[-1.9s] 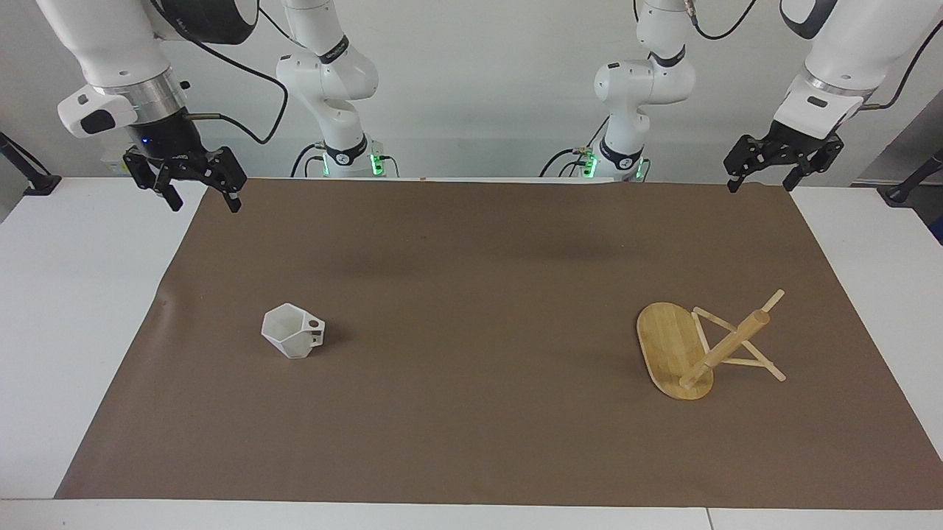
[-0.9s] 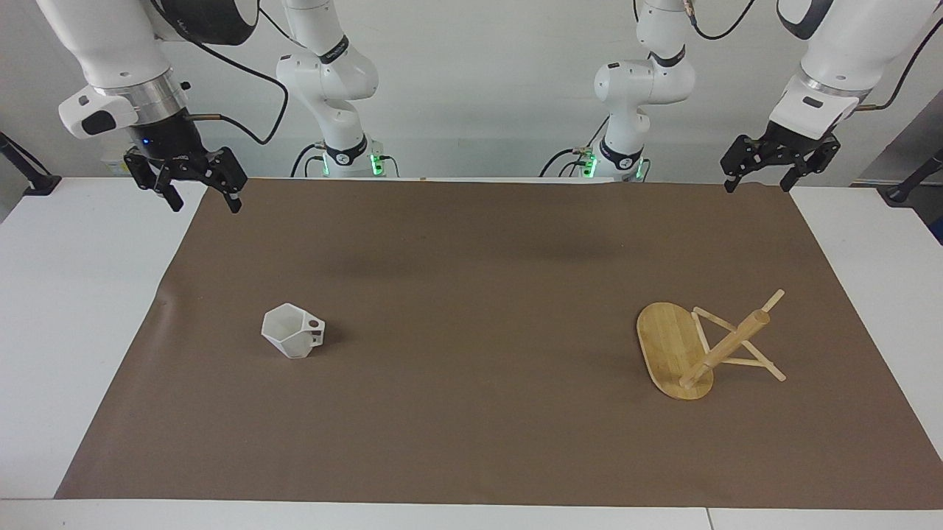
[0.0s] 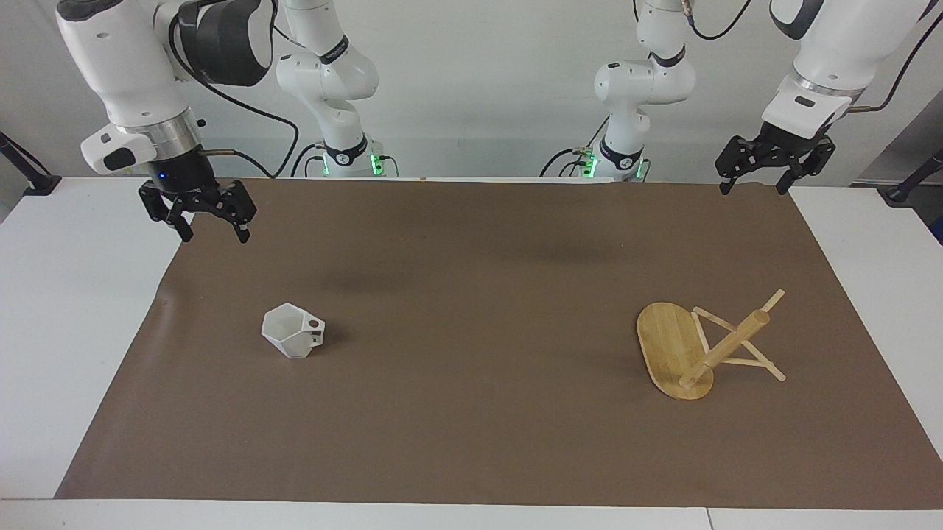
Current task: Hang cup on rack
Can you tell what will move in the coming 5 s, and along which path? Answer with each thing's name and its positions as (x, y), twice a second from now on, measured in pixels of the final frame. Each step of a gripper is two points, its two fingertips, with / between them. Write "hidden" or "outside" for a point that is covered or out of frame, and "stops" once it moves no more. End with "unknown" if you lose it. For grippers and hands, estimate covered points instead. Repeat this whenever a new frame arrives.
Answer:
white hexagonal cup: (292, 331) (292, 331) (292, 331) (292, 331) (292, 331) (292, 331) (292, 331) (293, 330) (313, 302) (390, 247) (456, 204)
robot's left gripper: (727, 189)/(780, 188) (724, 190)/(777, 189) (723, 190)/(776, 189) (722, 190)/(774, 189) (722, 190)/(774, 189) (722, 190)/(774, 189) (722, 190)/(774, 189) (722, 190)/(774, 189) (723, 189)/(775, 188) (713, 188)/(764, 191) (680, 186)/(728, 205)
robot's right gripper: (192, 245)/(245, 246) (204, 283)/(255, 283) (225, 307)/(273, 307) (238, 319)/(283, 317) (242, 331)/(284, 330) (249, 335)/(282, 334) (264, 335)/(272, 335) (272, 330)/(274, 330) (300, 290)/(301, 289) (374, 243)/(376, 242) (446, 211)/(447, 210)

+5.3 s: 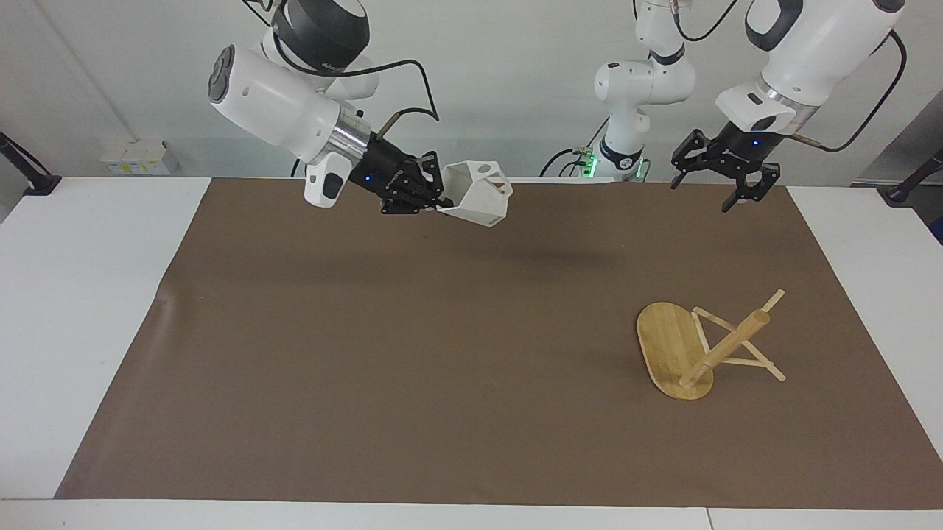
white hexagonal cup: (474, 193) (535, 185) (560, 188) (569, 188) (572, 187) (570, 184) stops
robot's left gripper: (651, 183)/(694, 210) (593, 174)/(627, 208) (569, 168)/(597, 204) (569, 168)/(595, 205) (574, 177)/(598, 215) (574, 184)/(597, 223) (570, 178)/(590, 218) (570, 176)/(590, 216) (571, 173)/(591, 214) (570, 172)/(589, 212) (572, 180)/(587, 210)
robot's right gripper: (469, 200)/(471, 199) (513, 203)/(514, 202) (539, 203)/(540, 202) (545, 204)/(546, 203) (547, 202)/(548, 201) stops

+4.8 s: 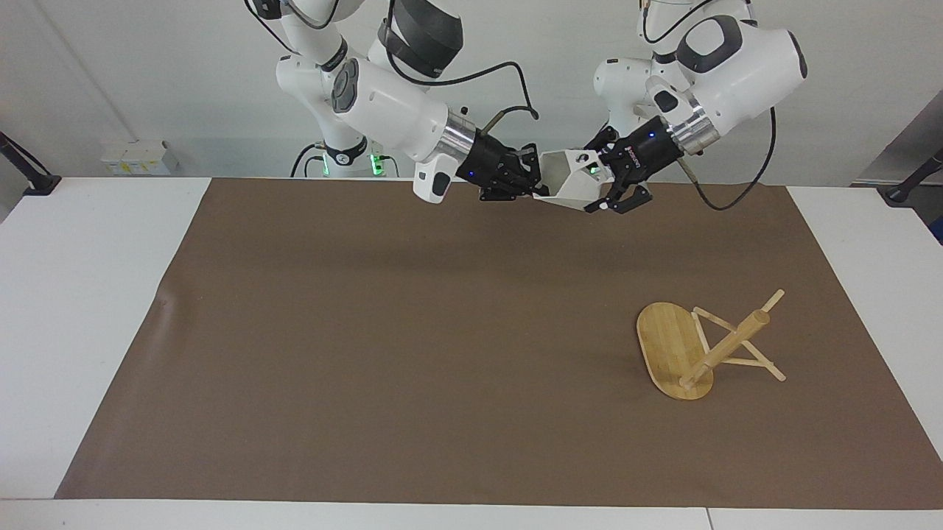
white hexagonal cup: (570, 178) (570, 178) (567, 175) (569, 181) (585, 213) (609, 251) (622, 279) (646, 302) (670, 318) (684, 325) (692, 328)
robot's left gripper: (573, 181)/(587, 210) (572, 180)/(587, 210) (566, 175)/(580, 205) (571, 178)/(585, 208) (591, 204)/(613, 230) (609, 235)/(637, 254) (614, 257)/(644, 274) (639, 285)/(673, 298) (650, 300)/(684, 309) (658, 306)/(689, 310) (657, 309)/(684, 311)
robot's right gripper: (545, 195)/(546, 194) (544, 195)/(546, 194) (536, 203)/(554, 190) (518, 210)/(556, 182) (438, 239)/(482, 215) (298, 252)/(351, 241) (251, 249)/(309, 246) (227, 248)/(285, 246) (197, 240)/(254, 240) (187, 233)/(241, 234) (187, 223)/(242, 225)

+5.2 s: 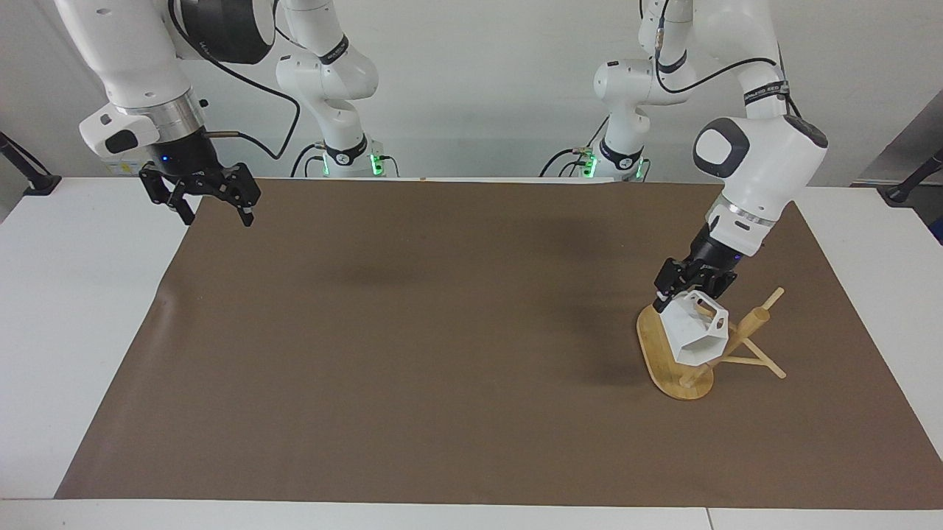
robot's left gripper: (660, 310)/(686, 311) (663, 312)/(687, 313) (662, 313)/(691, 314) (675, 303)/(716, 305) (682, 248)/(728, 251) (696, 194)/(748, 195) (704, 186)/(759, 187) (704, 194)/(759, 195) (703, 195)/(757, 197) (704, 196)/(758, 197) (726, 208)/(779, 206)

